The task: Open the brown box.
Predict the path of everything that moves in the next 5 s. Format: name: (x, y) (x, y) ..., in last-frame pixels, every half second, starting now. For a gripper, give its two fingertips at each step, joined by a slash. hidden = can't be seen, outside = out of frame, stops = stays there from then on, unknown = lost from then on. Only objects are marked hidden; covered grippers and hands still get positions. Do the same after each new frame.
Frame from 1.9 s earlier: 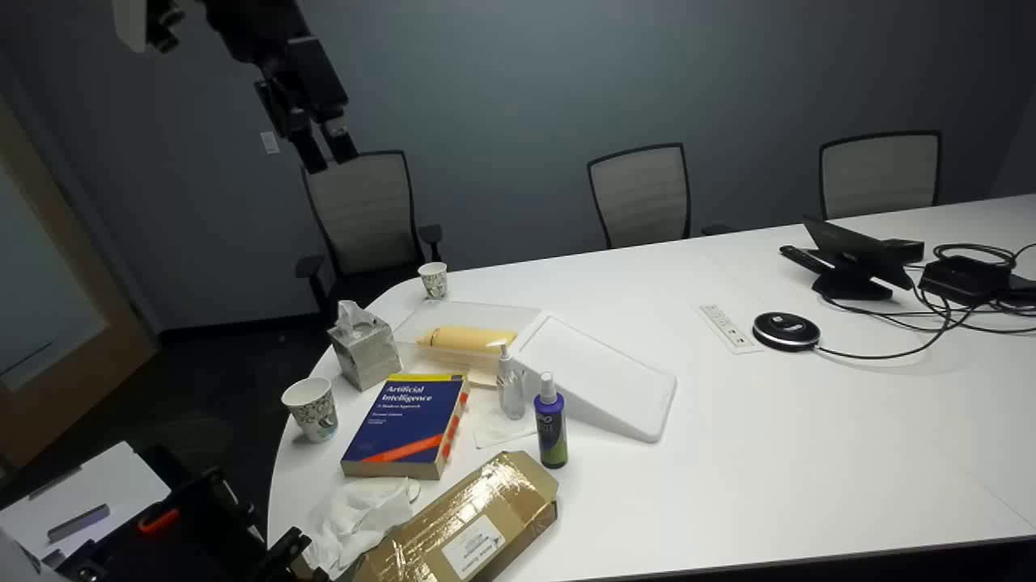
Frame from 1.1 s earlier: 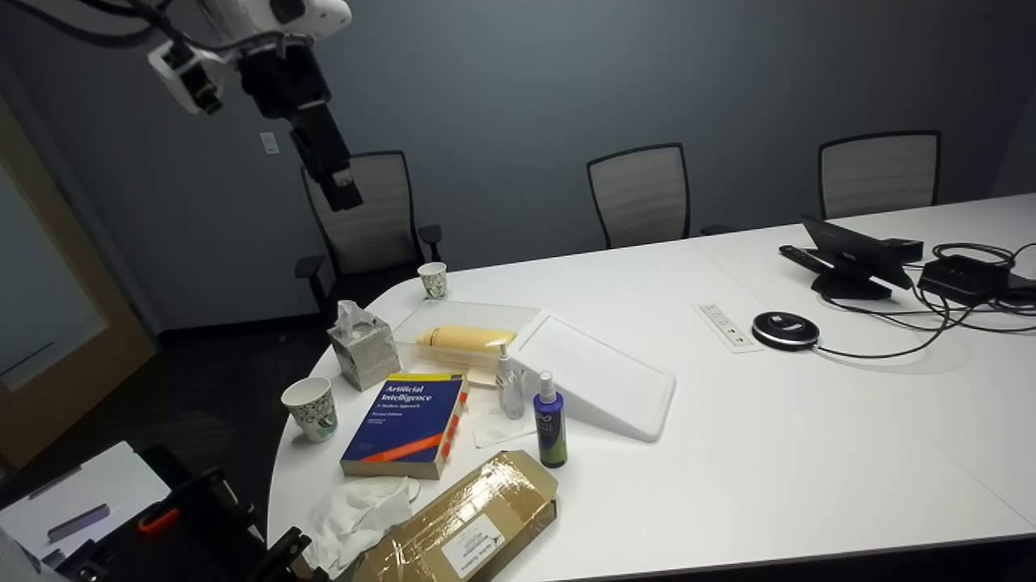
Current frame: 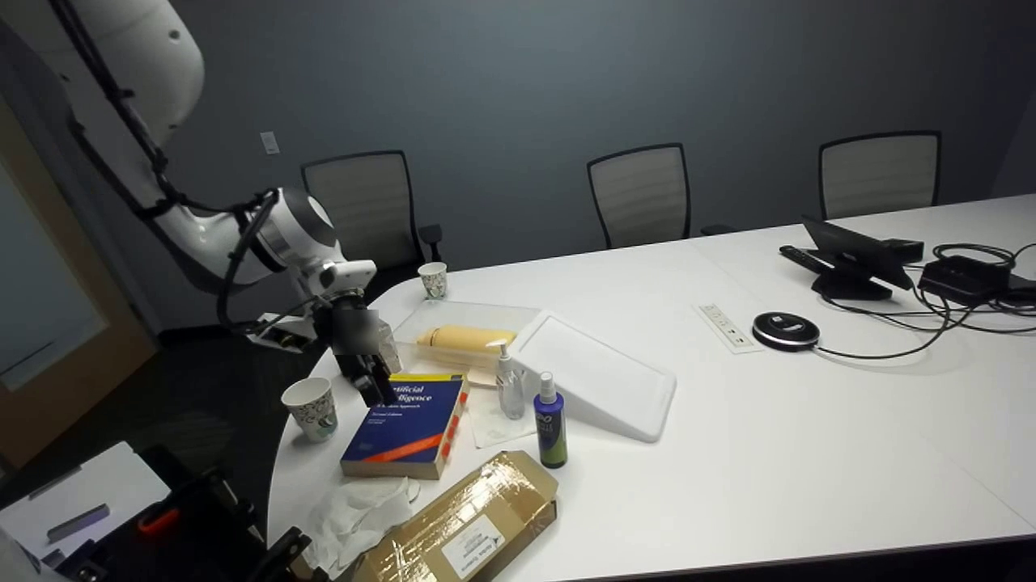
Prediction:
brown cardboard box: (456, 529) (456, 529) (456, 529) (456, 529) (456, 529) (457, 531) (457, 531) (459, 531) (461, 526) (461, 514) (460, 503)
gripper: (376, 401)/(390, 401) (431, 439)/(434, 441) (457, 449)/(458, 452) (467, 473)/(470, 475) (466, 484)/(470, 486) (470, 487)/(474, 488) (472, 479)/(476, 481) (479, 476)/(480, 477) (479, 476)/(479, 476) (479, 450)/(479, 451) (480, 427)/(480, 427)

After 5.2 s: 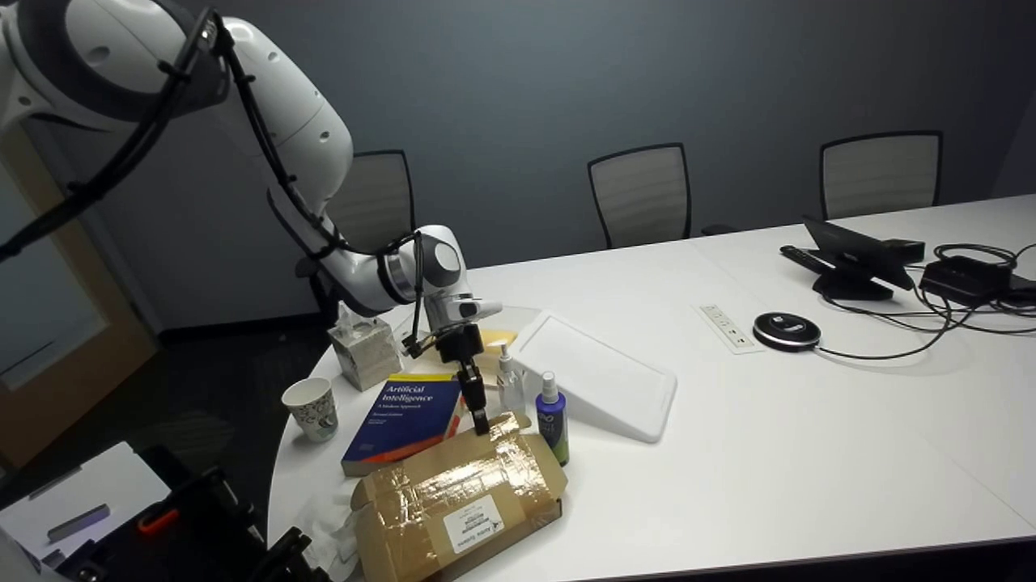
brown cardboard box: (460, 503) (464, 504) (460, 497) (457, 490) (458, 487) (458, 486) (456, 488) (455, 490) (462, 486) (466, 485) (483, 512)
gripper: (483, 430)/(483, 430) (493, 436)/(493, 435) (493, 421)/(492, 420) (490, 413)/(490, 413) (491, 418)/(491, 418) (497, 403)/(497, 402) (495, 408)/(495, 407) (493, 421)/(493, 420) (499, 420)/(499, 419) (500, 419)/(500, 418) (503, 432)/(499, 415)

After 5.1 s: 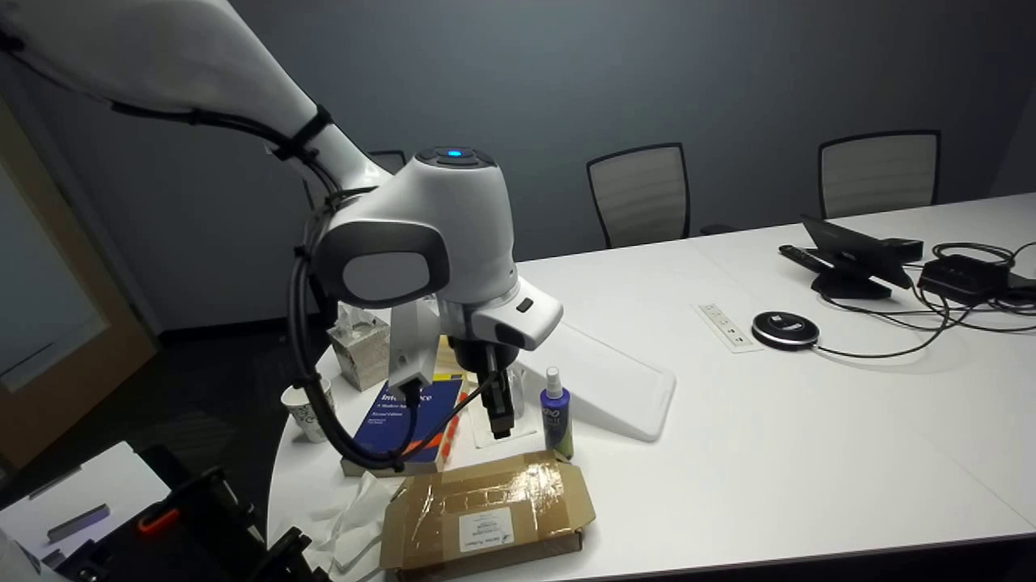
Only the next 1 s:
gripper: (504, 434)/(498, 414) (499, 425)/(485, 385) (465, 374)/(453, 350)

